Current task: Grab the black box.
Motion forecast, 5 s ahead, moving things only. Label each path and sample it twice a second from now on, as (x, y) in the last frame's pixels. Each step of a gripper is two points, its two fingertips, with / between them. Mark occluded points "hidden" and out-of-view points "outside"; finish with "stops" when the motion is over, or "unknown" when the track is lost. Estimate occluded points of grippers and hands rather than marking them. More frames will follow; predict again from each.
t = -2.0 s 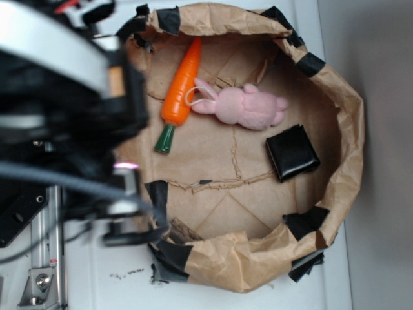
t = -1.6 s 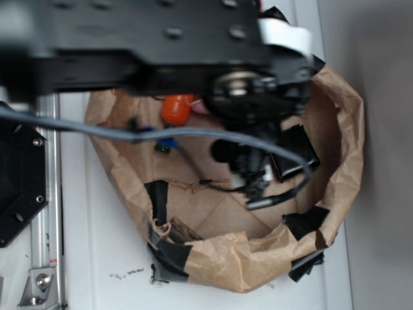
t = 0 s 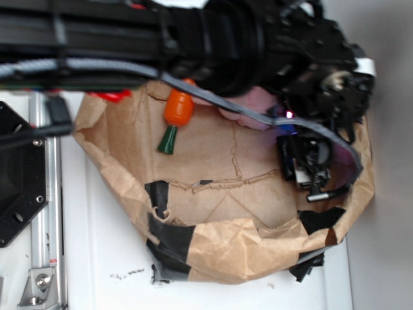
black box: (301, 154) (274, 155) (238, 166) (219, 167) (218, 165) (229, 166) (212, 182) (182, 199) (182, 200) (182, 200) (187, 212)
pink plush bunny: (241, 107) hidden hidden hidden (241, 107) hidden hidden (241, 103) (241, 104) (241, 104) (245, 96)
black robot gripper: (284, 126)/(326, 126) (281, 140)/(323, 146) (244, 153)/(290, 160) (204, 151)/(252, 155) (188, 144)/(234, 143) (213, 147)/(257, 150) (213, 165)/(257, 170) (189, 163)/(236, 163) (177, 160)/(226, 154) (169, 169)/(217, 154) (177, 182)/(224, 171)

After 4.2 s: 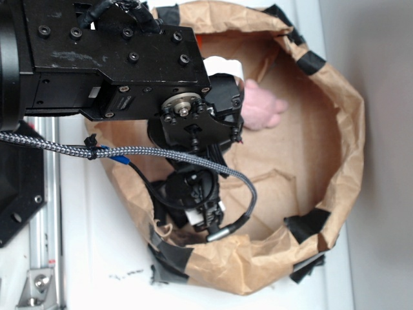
black box: (182, 200) (183, 203) (190, 218) (196, 203) (203, 169) (203, 169) (203, 169) hidden hidden (200, 147) (209, 115)
orange toy carrot: (180, 96) (180, 96) hidden hidden (186, 138) stops
pink plush bunny: (241, 104) (242, 102) (247, 91) hidden hidden hidden (249, 87) stops
black robot gripper: (171, 161)/(219, 152) (170, 174)/(218, 159) (182, 188)/(228, 179) (188, 172)/(237, 169) (190, 136)/(245, 139) (185, 133)/(240, 142) (184, 136)/(229, 165) (173, 142)/(215, 174) (173, 146)/(210, 179) (182, 131)/(221, 160) (189, 103)/(231, 127)

